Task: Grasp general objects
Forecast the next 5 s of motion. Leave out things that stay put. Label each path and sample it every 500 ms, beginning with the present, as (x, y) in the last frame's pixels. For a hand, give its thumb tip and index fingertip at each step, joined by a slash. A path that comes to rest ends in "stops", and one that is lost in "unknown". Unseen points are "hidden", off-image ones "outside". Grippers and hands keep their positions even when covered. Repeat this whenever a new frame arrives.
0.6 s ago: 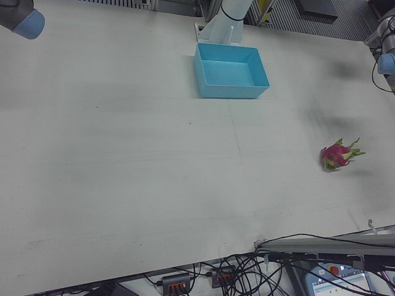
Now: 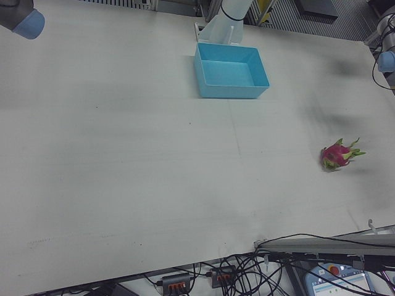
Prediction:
pink dragon fruit: (339, 155) (339, 155) (339, 155) (339, 155) (339, 155) (339, 155) (339, 154) (339, 152) (339, 149) (338, 142) (340, 132)
white five-fingered robot hand: outside outside (348, 132)/(370, 172) (348, 135)/(370, 174) (339, 136)/(359, 173) (326, 136)/(344, 171) (326, 135)/(346, 169) (326, 135)/(347, 166) (326, 134)/(347, 162) (325, 131)/(344, 155) (328, 121)/(344, 146)

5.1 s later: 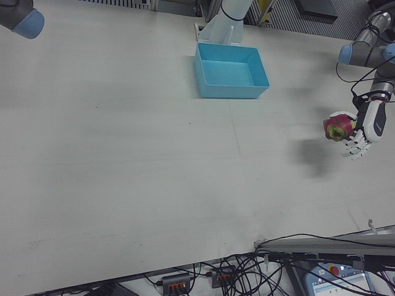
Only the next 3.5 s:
pink dragon fruit: (340, 128) (324, 94) (293, 64) (259, 35) (262, 22) (266, 20) (253, 43) (240, 66)
white five-fingered robot hand: (330, 117)/(344, 142) (319, 79)/(320, 105) (291, 49)/(286, 72) (260, 22)/(249, 40) (268, 8)/(250, 26) (282, 7)/(260, 26) (294, 34)/(274, 61) (306, 60)/(288, 95)

